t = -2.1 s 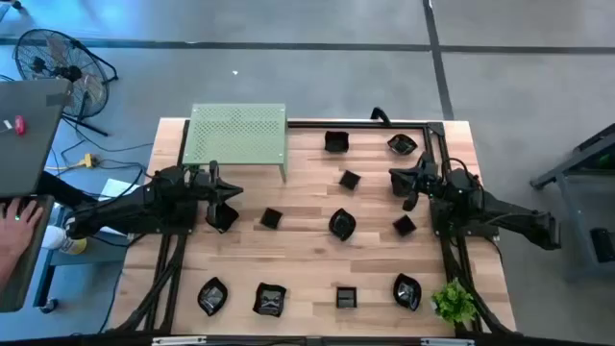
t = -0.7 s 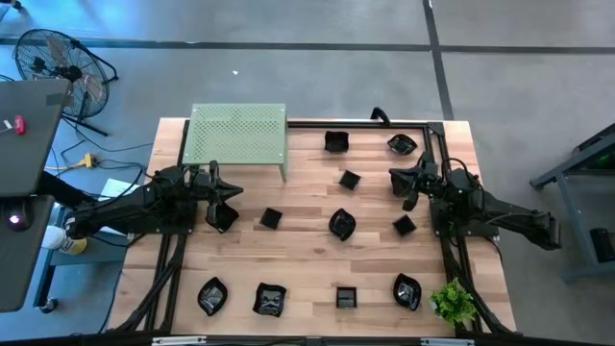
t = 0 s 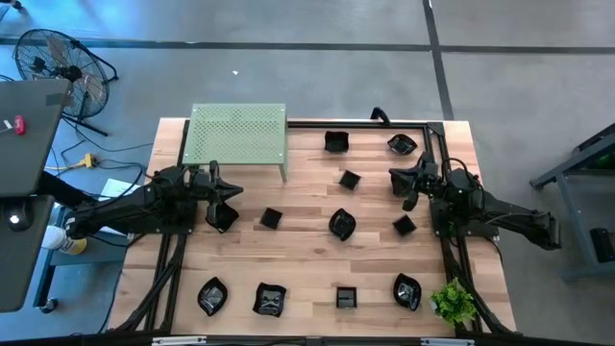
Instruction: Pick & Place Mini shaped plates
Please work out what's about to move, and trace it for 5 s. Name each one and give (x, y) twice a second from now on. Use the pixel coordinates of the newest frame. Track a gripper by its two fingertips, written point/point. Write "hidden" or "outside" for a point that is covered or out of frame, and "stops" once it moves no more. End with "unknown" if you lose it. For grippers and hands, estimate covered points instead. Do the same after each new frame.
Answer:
black wavy square dish: (222, 217) (222, 217) (222, 217) (222, 217) (222, 217) (222, 217) (222, 219) (236, 205) (237, 146) (233, 111) (230, 112)
robot's left gripper: (243, 191)/(243, 191) (239, 188)/(239, 188) (239, 189)/(239, 189) (227, 212)/(227, 212) (218, 205)/(224, 209) (212, 204)/(219, 209) (217, 211)/(217, 211) (237, 204)/(237, 204) (229, 136)/(229, 136) (226, 102)/(226, 102) (221, 104)/(221, 104)

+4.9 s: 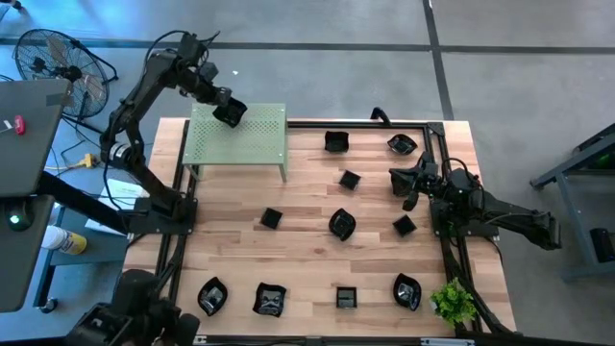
small black square dish: (350, 180) (350, 180) (350, 180) (350, 180) (350, 180) (350, 180) (350, 180) (350, 180) (350, 180) (350, 182) (332, 160)
robot's left gripper: (222, 104)/(222, 104) (222, 103)/(222, 104) (220, 101)/(223, 102) (237, 93)/(238, 94) (272, 146)/(272, 146) (270, 176)/(270, 176) (269, 190)/(269, 190) (262, 180)/(262, 180) stops
robot's right gripper: (389, 171)/(389, 170) (389, 171)/(389, 170) (389, 171)/(389, 170) (389, 171)/(389, 170) (389, 171)/(389, 170) (390, 169)/(390, 169) (400, 152)/(400, 152) (362, 171)/(363, 171) (356, 178)/(360, 178) (355, 180)/(355, 180) (351, 165)/(351, 165)

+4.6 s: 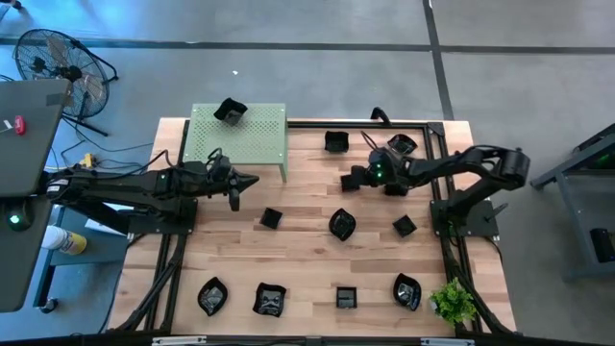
small black square dish: (350, 183) (328, 154) (304, 131) (278, 128) (276, 128) stops
robot's left gripper: (259, 179)/(259, 179) (259, 178)/(259, 178) (259, 177)/(259, 177) (258, 176)/(258, 176) (258, 176)/(258, 176) (258, 176)/(258, 176) (262, 190)/(262, 190) (247, 232)/(247, 232) (214, 268)/(216, 270) (206, 280)/(210, 285) (214, 286)/(214, 286)
robot's right gripper: (354, 179)/(354, 179) (347, 156)/(347, 156) (306, 126)/(306, 127) (285, 126)/(285, 126) (284, 122)/(286, 123) (285, 131)/(285, 131) (317, 159)/(317, 159) (351, 155)/(351, 155) (352, 152)/(352, 152) stops

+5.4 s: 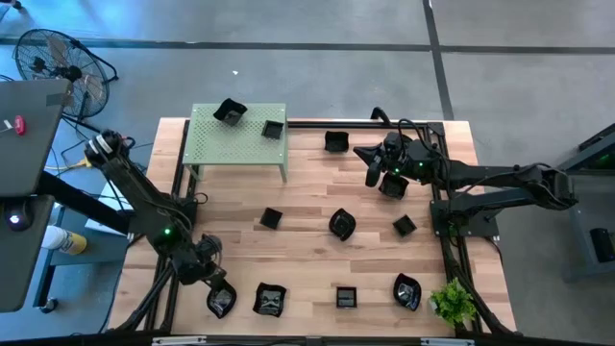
black leaf-shaped dish: (222, 299) (223, 301) (232, 278) (243, 247) (252, 215) (255, 176) (241, 151) (232, 144) stops
robot's left gripper: (215, 280)/(215, 280) (216, 283)/(221, 287) (220, 288)/(220, 288) (223, 269)/(223, 269) (239, 212)/(239, 212) (240, 177)/(240, 177) (230, 154)/(230, 154) (217, 150)/(217, 150) (215, 148)/(216, 147) (214, 150)/(217, 147) (204, 125)/(205, 125)

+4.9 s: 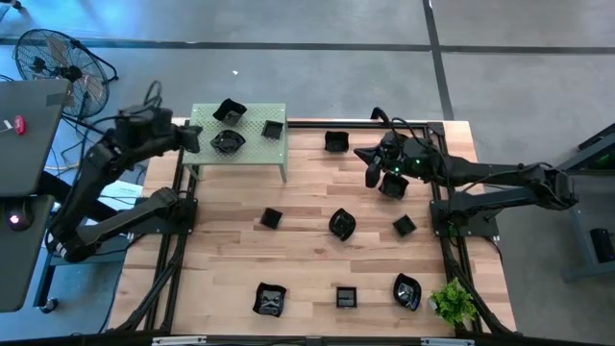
black leaf-shaped dish: (342, 224) (342, 224) (342, 224) (341, 224) (340, 224) (330, 197) (323, 155) (320, 140) (320, 139) (317, 139) (297, 138)
robot's left gripper: (201, 127)/(204, 127) (234, 129)/(234, 129) (268, 156)/(268, 156) (277, 167)/(277, 167) (277, 169)/(277, 169) (276, 167)/(277, 168) (287, 155)/(291, 159) (294, 141)/(298, 146) (305, 135)/(308, 140) (304, 136)/(304, 136) (277, 125)/(278, 125)
robot's right gripper: (354, 151)/(354, 151) (365, 167)/(365, 167) (371, 187)/(372, 187) (354, 216)/(357, 211) (347, 221)/(349, 219) (339, 199)/(339, 199) (332, 142)/(333, 142) (335, 132)/(335, 132) (333, 133)/(333, 133) (333, 133)/(334, 132) (328, 144)/(335, 136)

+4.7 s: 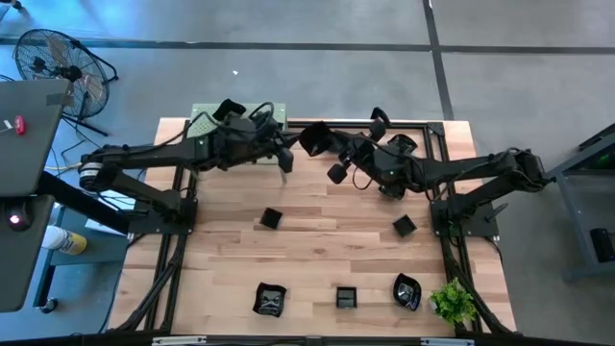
black leaf-shaped dish: (315, 138) (285, 138) (254, 138) (229, 139) (229, 143) stops
black wavy square dish: (393, 185) (393, 185) (393, 185) (393, 185) (393, 185) (393, 185) (393, 185) (393, 184) (392, 183) (387, 179) (357, 159)
robot's left gripper: (300, 133)/(300, 133) (244, 127)/(244, 127) (228, 123)/(228, 123) (226, 123)/(226, 123) (224, 128)/(224, 129) (220, 125)/(221, 129) (269, 147)/(269, 147) (277, 158)/(277, 158) (277, 157)/(277, 157) (277, 156)/(277, 156) (278, 151)/(282, 155)
robot's right gripper: (331, 136)/(335, 132) (327, 147)/(332, 140) (327, 146)/(327, 145) (326, 147)/(326, 146) (326, 147)/(326, 146) (327, 148)/(327, 147) (349, 160)/(349, 160) (386, 164)/(389, 160) (398, 181)/(400, 176) (397, 179)/(397, 179) (367, 153)/(367, 153)

